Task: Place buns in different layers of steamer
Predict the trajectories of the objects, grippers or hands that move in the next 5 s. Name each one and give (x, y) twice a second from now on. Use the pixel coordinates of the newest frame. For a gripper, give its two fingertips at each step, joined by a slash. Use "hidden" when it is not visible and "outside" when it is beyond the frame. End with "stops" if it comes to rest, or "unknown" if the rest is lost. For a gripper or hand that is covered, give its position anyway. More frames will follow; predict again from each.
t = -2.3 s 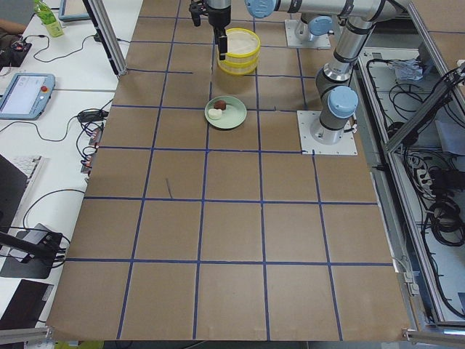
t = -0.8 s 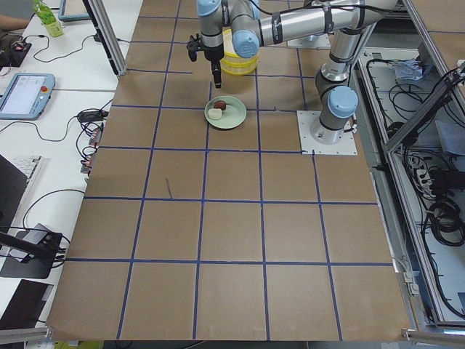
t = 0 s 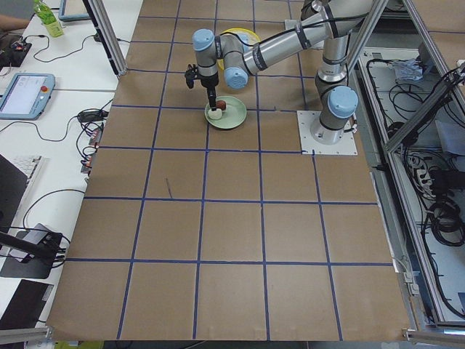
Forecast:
white bun: (215, 113) (215, 113) (215, 113) (216, 101) (216, 88) (217, 76) (217, 68) (218, 60) (218, 53) (222, 49) (226, 46)
yellow steamer layer: (238, 46) (238, 46) (238, 46) (238, 46) (238, 46) (238, 45) (235, 38) (233, 31) (230, 24) (229, 13) (228, 6)
robot's left gripper: (214, 111)/(213, 97) (216, 119)/(214, 106) (215, 119)/(215, 110) (214, 114)/(214, 112) (214, 99)/(214, 98) (217, 76)/(217, 75) (221, 62)/(221, 62) (220, 57)/(220, 56) (217, 53)/(217, 52) (219, 48)/(219, 48) (225, 46)/(224, 45)
robot's right gripper: outside outside outside (229, 23)/(228, 14) (234, 34)/(233, 25) (235, 35)/(235, 30) (235, 33)/(235, 32) (233, 27)/(233, 26) (229, 5)/(229, 4) outside outside

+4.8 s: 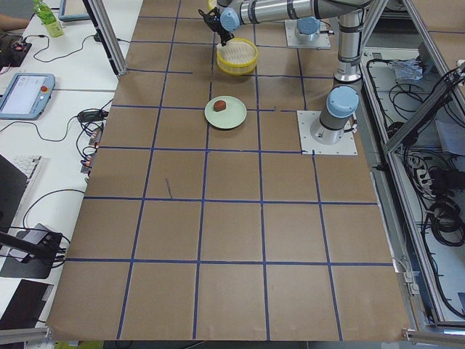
white bun: (224, 46) (229, 47) (233, 48) (234, 49) (234, 50) hidden hidden hidden hidden hidden hidden
yellow steamer layer: (228, 6) (229, 6) (229, 7) (229, 10) (229, 13) (233, 26) (236, 36) (237, 41) (238, 44) stops
robot's left gripper: (223, 46)/(223, 46) (230, 48)/(223, 41) (237, 52)/(227, 42) (241, 56)/(231, 46) (225, 59)/(220, 47) (210, 75)/(209, 64) (217, 97)/(217, 87) (217, 107)/(217, 96) (219, 109)/(218, 98) (219, 109)/(219, 100) (219, 108)/(219, 105)
robot's right gripper: outside outside outside outside (229, 4)/(229, 3) (228, 20)/(228, 19) (232, 30)/(231, 29) (233, 31)/(233, 30) (234, 32)/(234, 31) (235, 33)/(235, 32) (235, 34)/(234, 27)

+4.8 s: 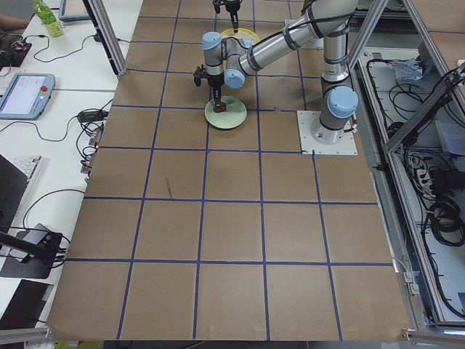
brown bun: (219, 107) (218, 100) (218, 94) (221, 71) (227, 43) (229, 42) (232, 41) stops
robot's left gripper: (219, 109)/(219, 103) (218, 106)/(218, 105) (216, 94)/(216, 93) (219, 65)/(219, 64) (227, 40)/(226, 40) (231, 35)/(230, 33) (235, 37)/(230, 26) (213, 55)/(212, 40) (215, 67)/(213, 50) (223, 65)/(220, 48) (225, 61)/(223, 44)
robot's right gripper: (235, 34)/(235, 30) (230, 25)/(229, 15) outside outside stops

